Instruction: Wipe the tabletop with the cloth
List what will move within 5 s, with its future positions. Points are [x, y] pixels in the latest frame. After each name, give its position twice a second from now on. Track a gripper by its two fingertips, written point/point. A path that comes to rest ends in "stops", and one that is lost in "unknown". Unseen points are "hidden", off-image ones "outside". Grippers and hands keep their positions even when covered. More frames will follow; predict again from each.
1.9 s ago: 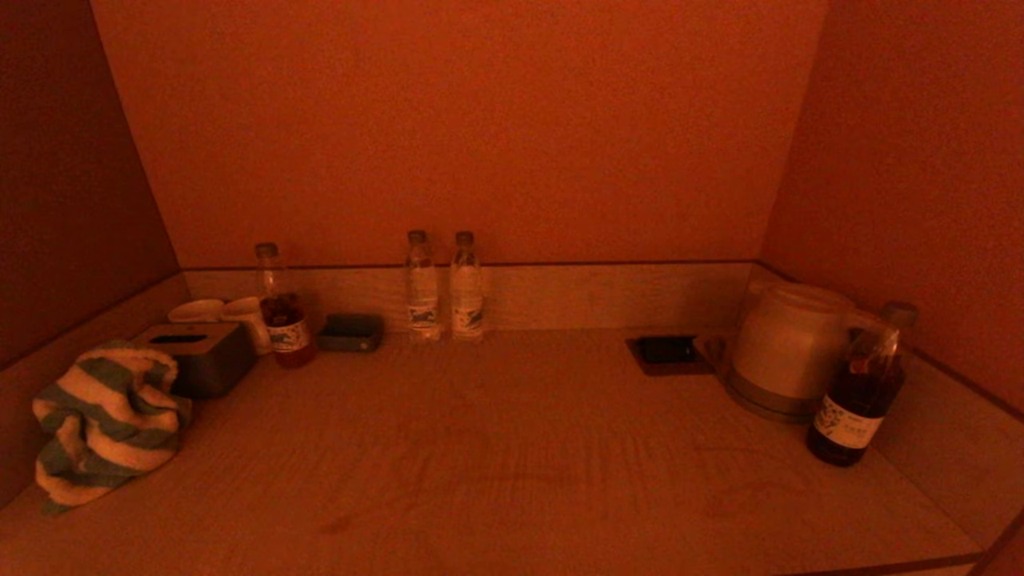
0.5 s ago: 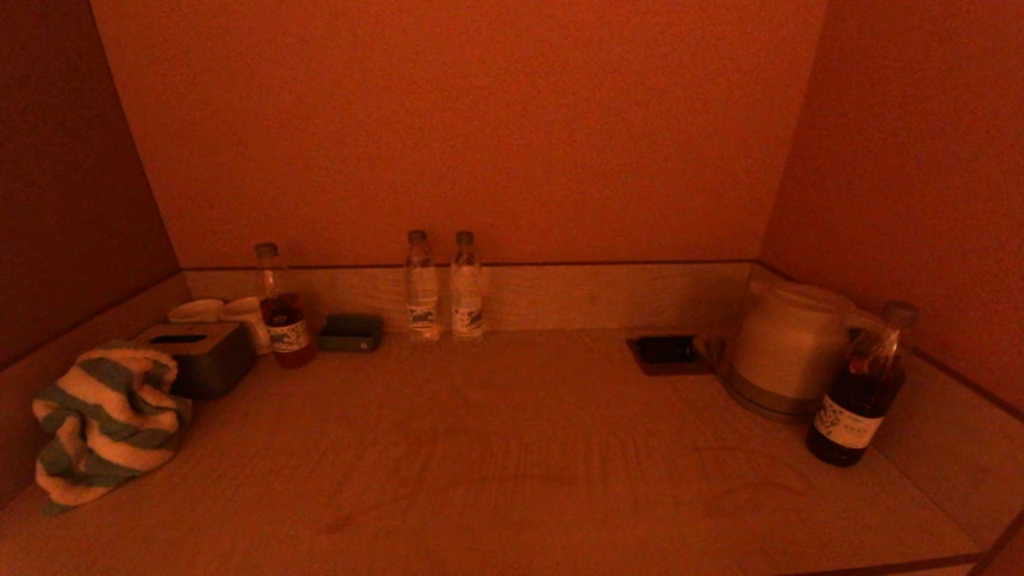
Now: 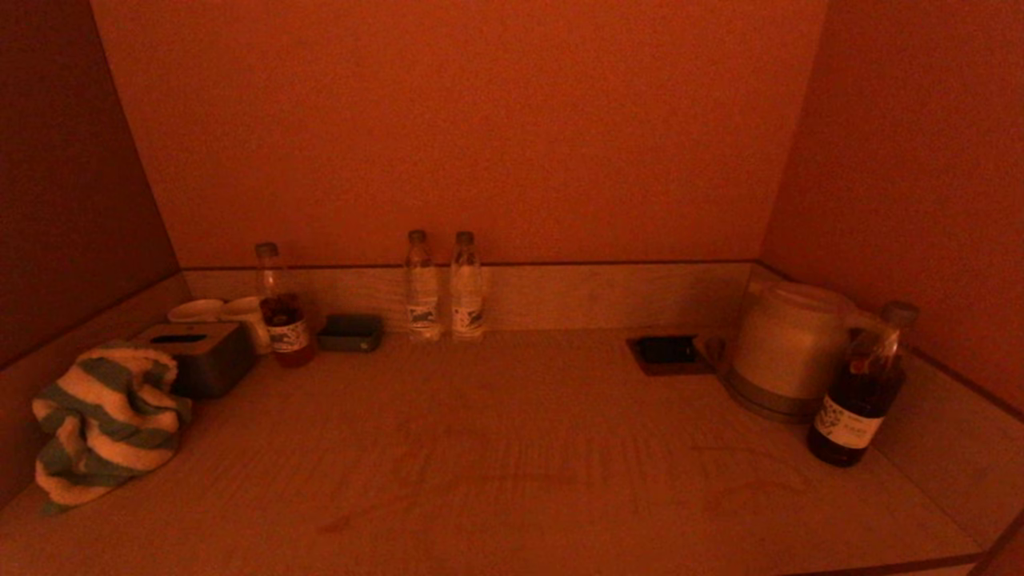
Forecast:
robot's left gripper: outside outside outside [46, 384]/[50, 384] [79, 403]/[83, 403] [101, 372]/[105, 371] [82, 371]/[143, 365] [78, 393]/[160, 382] [81, 408]/[166, 393] [102, 416]/[163, 406] [133, 410]/[139, 409]

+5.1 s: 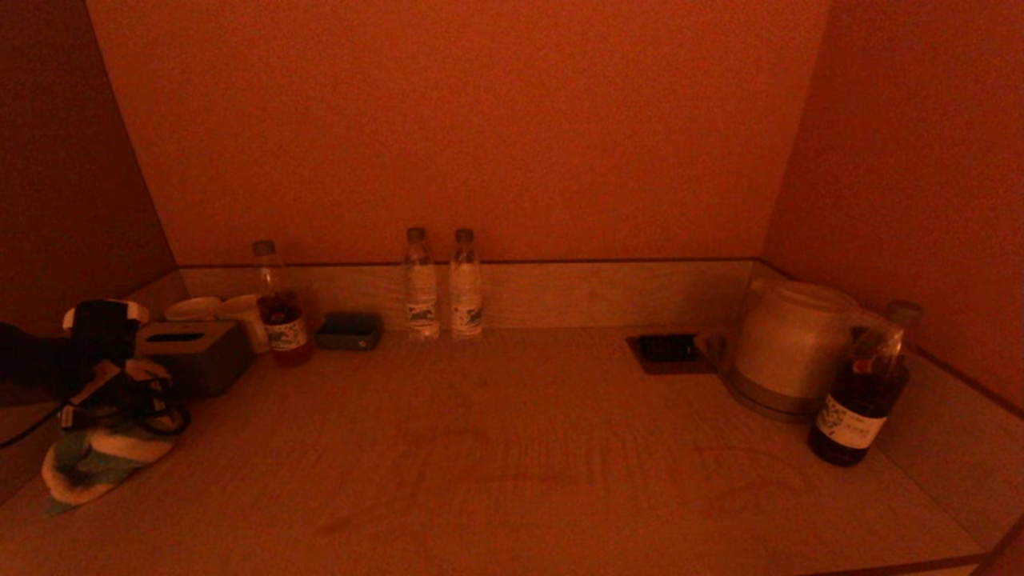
green and white striped cloth: [109, 422] [100, 400] [110, 319] [158, 278] [233, 271] [310, 270] [374, 256] [399, 289] [402, 336] [406, 369] [406, 390]
robot's left gripper: [131, 408]/[137, 407] [106, 368]/[113, 367] [85, 275]/[93, 273] [165, 221]/[171, 220] [214, 221]/[219, 221] [310, 214]/[315, 214] [372, 192]/[377, 192] [404, 234]/[408, 234] [416, 301]/[420, 302] [416, 354]/[420, 354] [416, 386]/[420, 387]

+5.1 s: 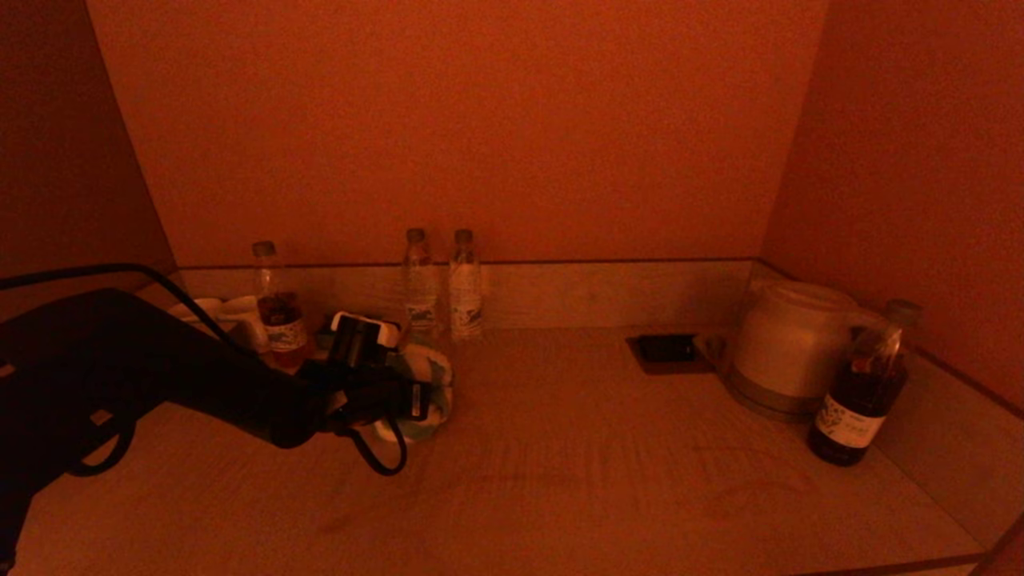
green and white striped cloth: [406, 392] [414, 397] [426, 400] [456, 406] [461, 415] [429, 427] [397, 440] [384, 467] [379, 470] [377, 448] [374, 426]
robot's left gripper: [416, 387]/[421, 388] [422, 394]/[426, 394] [442, 399]/[446, 399] [488, 401]/[493, 401] [479, 413]/[484, 412] [432, 417]/[437, 416] [398, 445]/[403, 444] [391, 485]/[397, 484] [365, 487]/[371, 486] [348, 434]/[354, 432] [373, 420]/[378, 419]

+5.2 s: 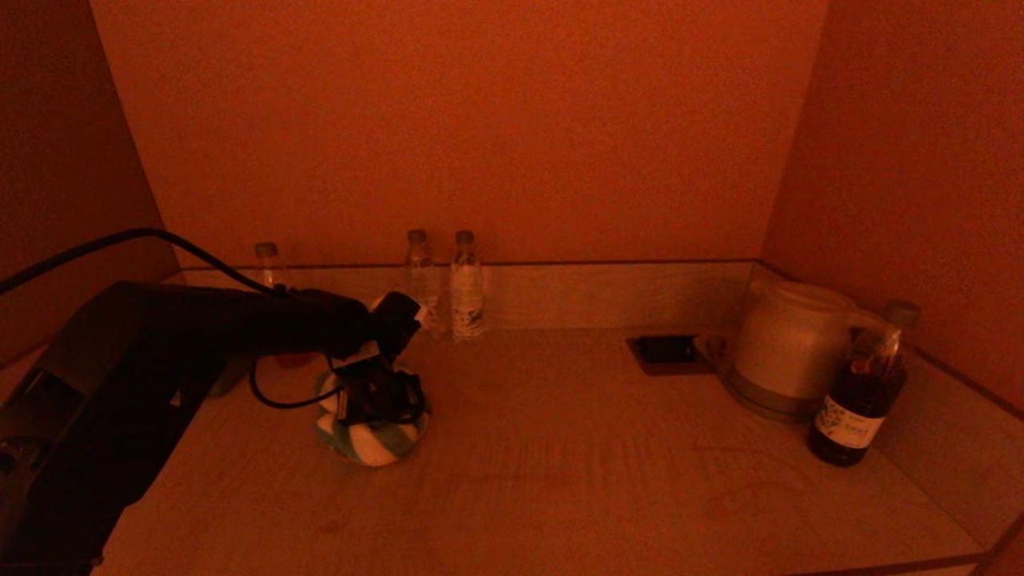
green and white striped cloth: [373, 418] [409, 441] [446, 464] [439, 483] [372, 482] [317, 478] [279, 476] [277, 475] [315, 474] [353, 472] [392, 467]
robot's left gripper: [396, 424]/[401, 423] [446, 439]/[451, 439] [492, 450]/[498, 450] [484, 480]/[490, 481] [367, 494]/[373, 493] [270, 476]/[277, 475] [243, 485]/[250, 484] [299, 494]/[305, 494] [344, 492]/[350, 492] [386, 485]/[392, 485] [445, 473]/[451, 473]

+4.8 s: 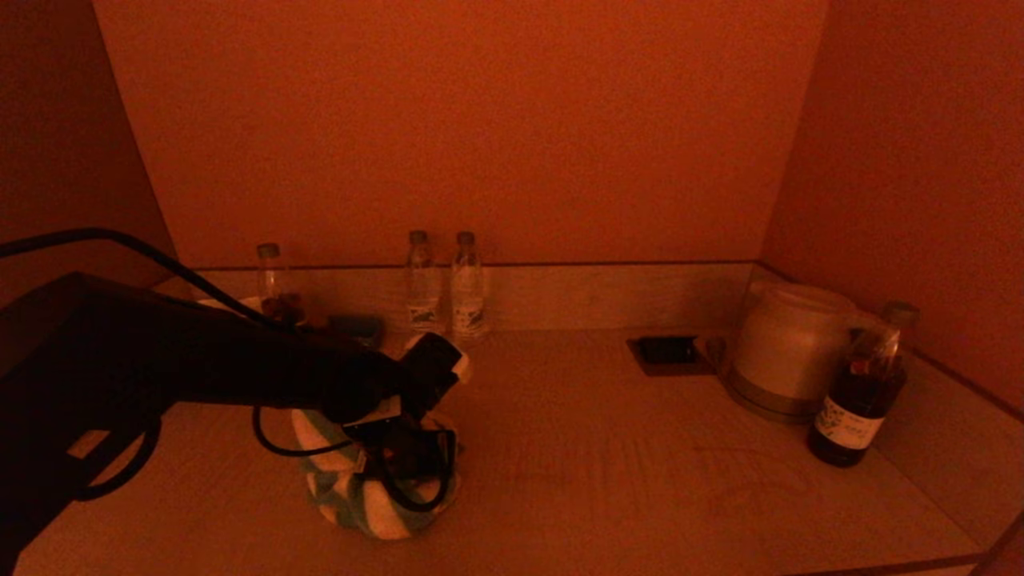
green and white striped cloth: [376, 470] [415, 462] [451, 456] [476, 456] [488, 456] [502, 445] [514, 393] [538, 327] [546, 252] [551, 300] [554, 383]
robot's left gripper: [427, 475]/[433, 475] [473, 466]/[478, 466] [508, 450]/[514, 450] [533, 449]/[538, 448] [545, 454]/[550, 454] [561, 423]/[566, 423] [564, 342]/[570, 342] [567, 260]/[574, 260] [567, 179]/[575, 179] [584, 229]/[592, 228] [581, 339]/[587, 340]

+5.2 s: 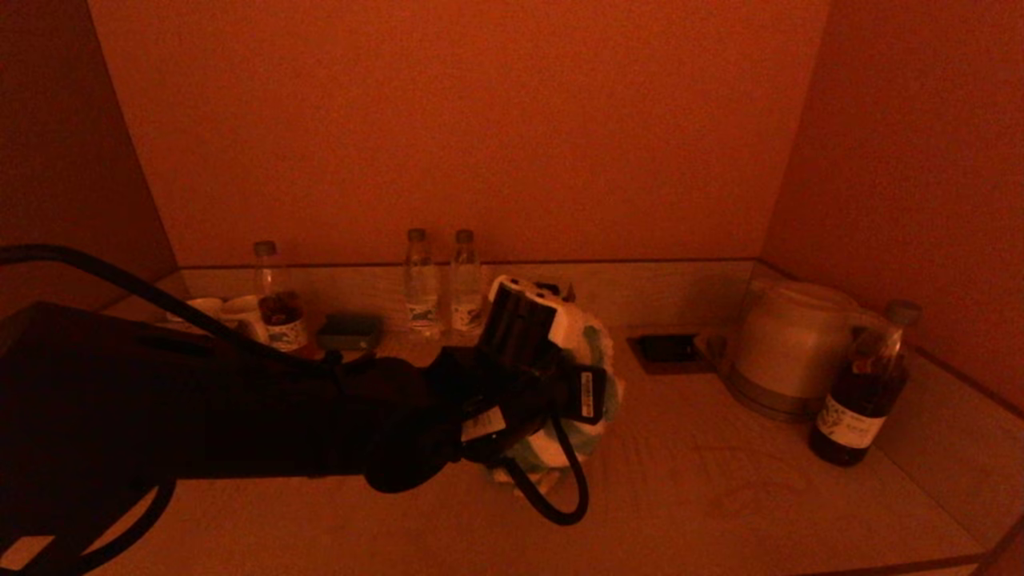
green and white striped cloth: [554, 398] [557, 409] [555, 429] [554, 448] stops
robot's left gripper: [577, 363]/[583, 364] [565, 382]/[588, 387] [549, 390]/[606, 403] [527, 402]/[595, 420] [472, 369]/[523, 380] [315, 272]/[318, 273] outside outside outside outside outside

